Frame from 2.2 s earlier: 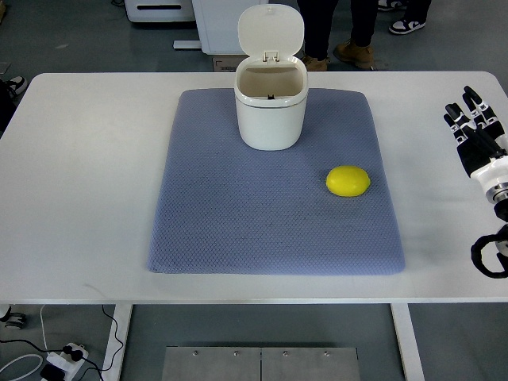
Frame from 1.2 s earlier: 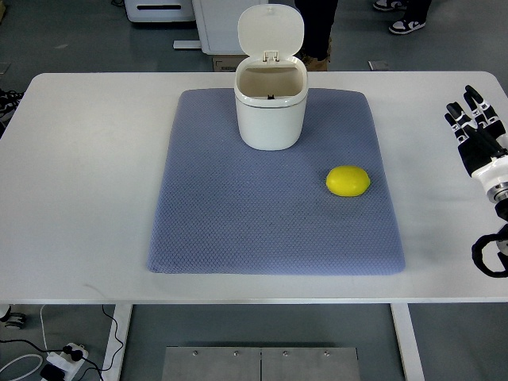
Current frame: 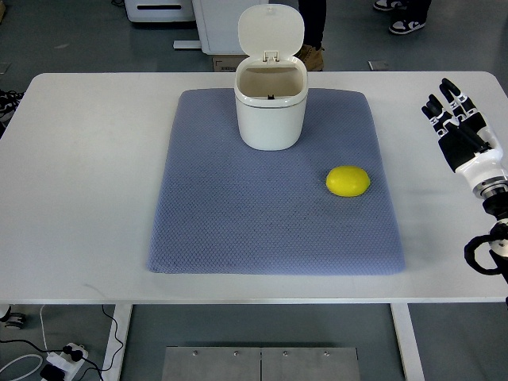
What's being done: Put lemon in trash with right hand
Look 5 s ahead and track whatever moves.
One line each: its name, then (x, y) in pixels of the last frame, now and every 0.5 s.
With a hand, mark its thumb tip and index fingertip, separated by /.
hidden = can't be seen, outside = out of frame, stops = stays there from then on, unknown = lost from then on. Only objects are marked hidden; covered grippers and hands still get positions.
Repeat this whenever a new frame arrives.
yellow lemon: (348, 181) (348, 181) (348, 181) (348, 181) (348, 181) (348, 181) (348, 181) (348, 181) (348, 180) (347, 175) (346, 170)
black and white robot hand: (446, 124)/(443, 79) (424, 134)/(412, 86) (411, 137)/(392, 89) (386, 144)/(372, 99) (349, 160)/(345, 119) (351, 170)/(346, 130) (353, 180)/(348, 140) (353, 191)/(348, 151) (350, 199)/(344, 160) (351, 191)/(345, 157) (351, 183)/(346, 154)

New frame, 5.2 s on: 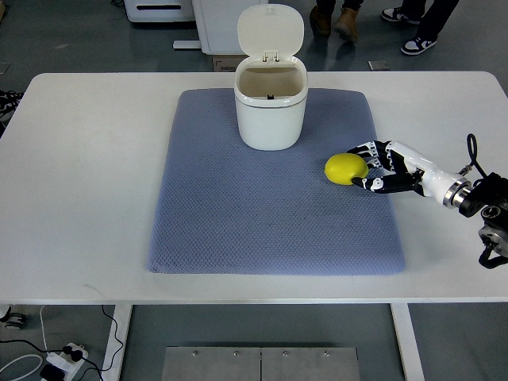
yellow lemon: (346, 169) (361, 122) (356, 65) (321, 58) (293, 58) (279, 65) (272, 91) hidden hidden hidden hidden
black and white robot hand: (352, 180)/(346, 153) (367, 133)/(362, 105) (362, 77)/(356, 48) (326, 69)/(318, 41) (297, 67)/(287, 40) (283, 75)/(274, 48) (283, 83)/(271, 51) (311, 83)/(302, 44) (356, 81)/(355, 38) (388, 80)/(399, 42) (415, 82)/(425, 62)

